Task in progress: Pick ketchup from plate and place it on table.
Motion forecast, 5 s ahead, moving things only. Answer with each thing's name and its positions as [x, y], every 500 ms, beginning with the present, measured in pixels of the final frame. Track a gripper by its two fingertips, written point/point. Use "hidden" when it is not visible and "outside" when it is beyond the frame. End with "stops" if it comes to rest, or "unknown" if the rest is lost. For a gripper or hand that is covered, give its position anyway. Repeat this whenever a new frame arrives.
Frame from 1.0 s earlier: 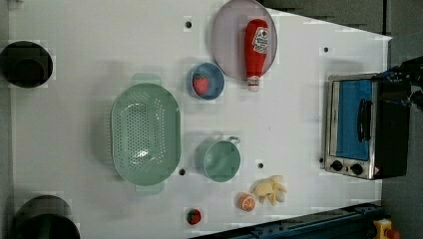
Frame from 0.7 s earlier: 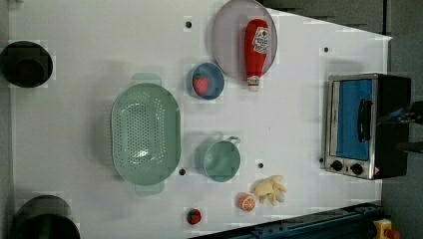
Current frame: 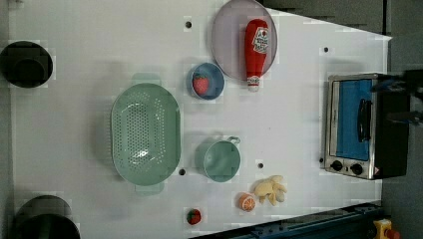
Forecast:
red ketchup bottle: [256, 52] [256, 52] [256, 52] [256, 52] [256, 52] [256, 52] [254, 51] [266, 51] [312, 49] [345, 63] [344, 95]
black robot gripper: [371, 89]/[387, 117] [310, 88]/[332, 104] [285, 73]/[307, 82] [264, 68]/[285, 75] [248, 60]/[269, 65] [246, 54]/[267, 58] [243, 53]/[262, 57] [256, 53]/[273, 56] [300, 49]/[320, 55] [331, 61]/[353, 70] [332, 92]/[353, 102]

